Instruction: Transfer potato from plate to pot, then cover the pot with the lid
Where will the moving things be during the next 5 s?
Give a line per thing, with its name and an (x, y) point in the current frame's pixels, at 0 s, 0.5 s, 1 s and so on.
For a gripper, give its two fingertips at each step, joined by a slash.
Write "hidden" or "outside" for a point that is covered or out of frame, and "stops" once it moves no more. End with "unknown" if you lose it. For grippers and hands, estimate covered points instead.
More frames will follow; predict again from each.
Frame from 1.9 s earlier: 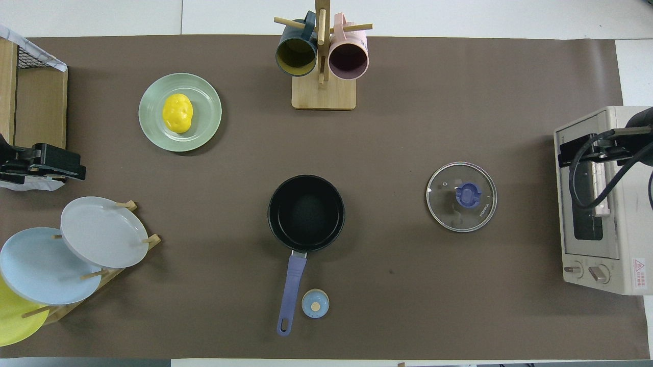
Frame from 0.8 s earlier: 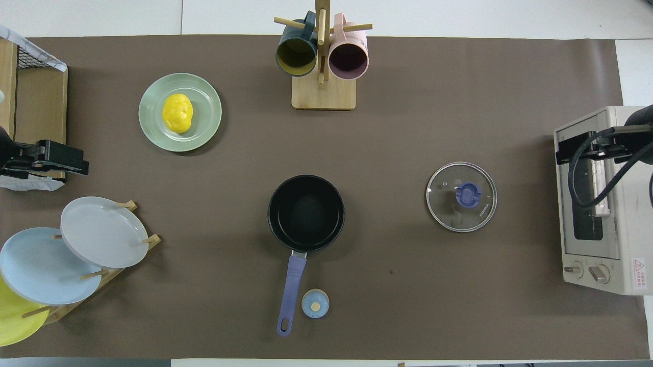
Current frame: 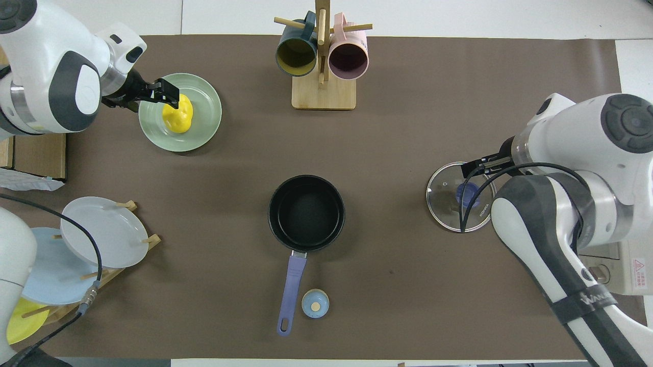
yellow potato: (178, 113) (178, 113) (178, 113) (176, 116) (186, 134) (273, 188) (306, 220) hidden hidden (307, 217) (307, 217)
glass lid with blue knob: (461, 197) (461, 197) (461, 197) (461, 197) (461, 197) (461, 197) (460, 196) (455, 190) (454, 190) (454, 188) (404, 197)
robot's left gripper: (174, 103)/(137, 107) (184, 102)/(148, 103) (193, 108)/(158, 109) (188, 109)/(164, 109) (197, 123)/(166, 129) (303, 197)/(275, 201) (316, 210)/(290, 213) (321, 213)/(296, 215) (321, 213)/(296, 215) (313, 205)/(275, 207) (246, 172)/(198, 181)
robot's right gripper: (510, 160)/(470, 170) (483, 175)/(447, 186) (480, 181)/(445, 192) (483, 185)/(448, 196) (480, 187)/(449, 196) (476, 188)/(453, 195) (479, 185)/(455, 192) (471, 178)/(447, 187) (471, 178)/(446, 186) (472, 175)/(447, 184) (420, 183)/(391, 190)

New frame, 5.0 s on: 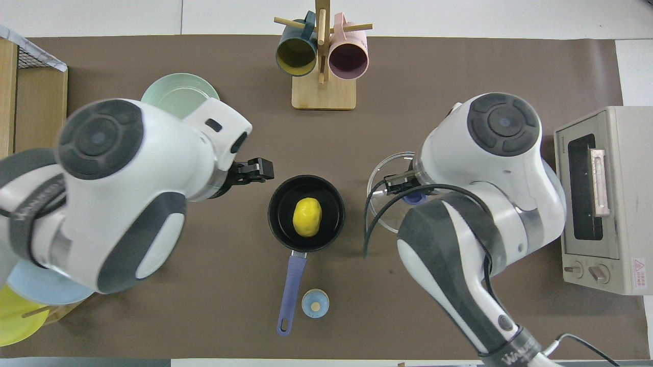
glass lid with blue knob: (410, 195) (346, 219) hidden hidden hidden hidden hidden hidden hidden hidden (305, 213)
robot's left gripper: (259, 175)/(212, 183) (105, 161)/(52, 164) (90, 167)/(37, 168) (74, 173)/(17, 175) (80, 172)/(25, 174) (77, 169)/(20, 170) stops
robot's right gripper: (429, 181)/(400, 188) (343, 218)/(311, 222) (318, 224)/(289, 228) (315, 216)/(287, 221) (317, 215)/(289, 220) (318, 211)/(290, 215) (317, 206)/(289, 211) (318, 206)/(290, 211) (318, 206)/(291, 210) (323, 205)/(284, 212) (350, 179)/(305, 186)

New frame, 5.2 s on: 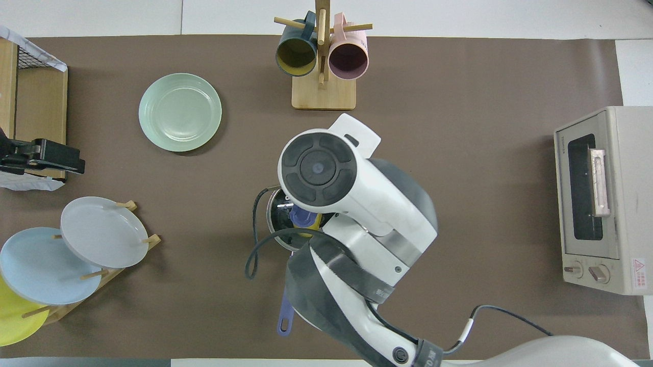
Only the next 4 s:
robot's right gripper: (385, 162)/(337, 171) (537, 132)/(483, 143) (580, 161)/(528, 171) (602, 161)/(550, 170) (616, 159)/(564, 167) (622, 156)/(568, 164) (624, 155)/(570, 163) (618, 156)/(564, 162) (615, 159)/(561, 160)

